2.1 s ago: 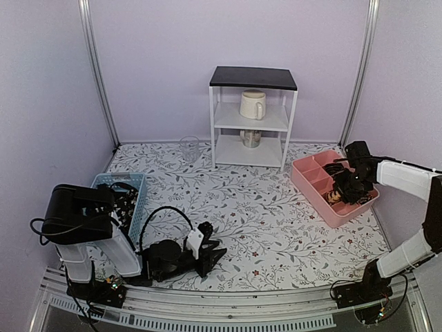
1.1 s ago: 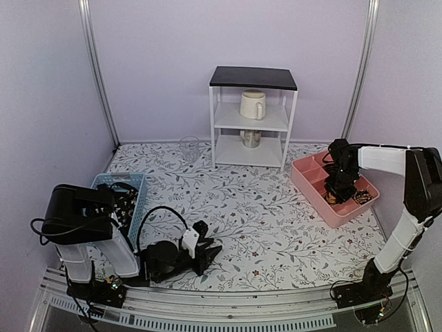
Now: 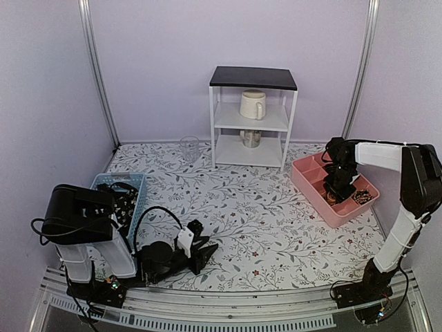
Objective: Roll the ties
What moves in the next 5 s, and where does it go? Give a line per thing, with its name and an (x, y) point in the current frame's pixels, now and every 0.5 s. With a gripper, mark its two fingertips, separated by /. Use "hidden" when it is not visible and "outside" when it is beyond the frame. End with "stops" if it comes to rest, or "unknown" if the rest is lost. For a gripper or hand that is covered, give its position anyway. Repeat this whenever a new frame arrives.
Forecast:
robot's right gripper: (329, 195)/(338, 203) (330, 191)/(341, 204) (331, 188)/(342, 200) (332, 193)/(340, 202) (335, 188)/(346, 200) (343, 183)/(353, 193) (338, 175)/(350, 177) (334, 190)/(346, 187) (335, 192)/(346, 190) (332, 193)/(343, 191) (333, 187)/(349, 185)

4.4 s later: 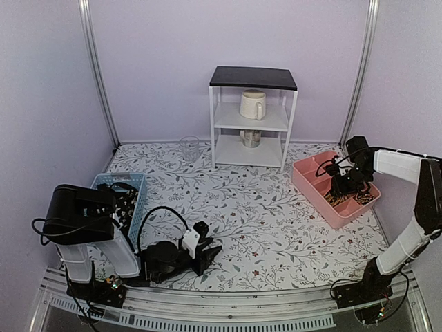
robot's right gripper: (332, 193)/(343, 191) (333, 187)/(348, 185) (329, 188)/(347, 186) (327, 191)/(342, 189) (325, 191)/(338, 192) (327, 191)/(338, 194) (333, 184)/(346, 188) (339, 189)/(352, 190) (342, 194)/(350, 193) stops

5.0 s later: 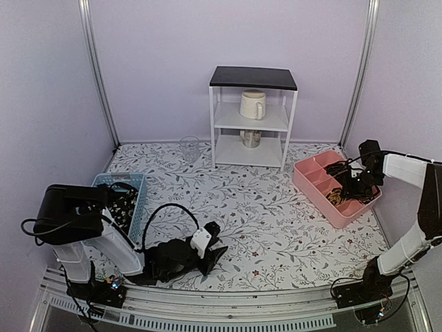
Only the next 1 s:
robot's left gripper: (218, 239)/(227, 248) (185, 173)/(210, 178) (145, 141)/(170, 136)
robot's right gripper: (341, 195)/(349, 195) (326, 171)/(347, 178) (333, 158)/(350, 171)

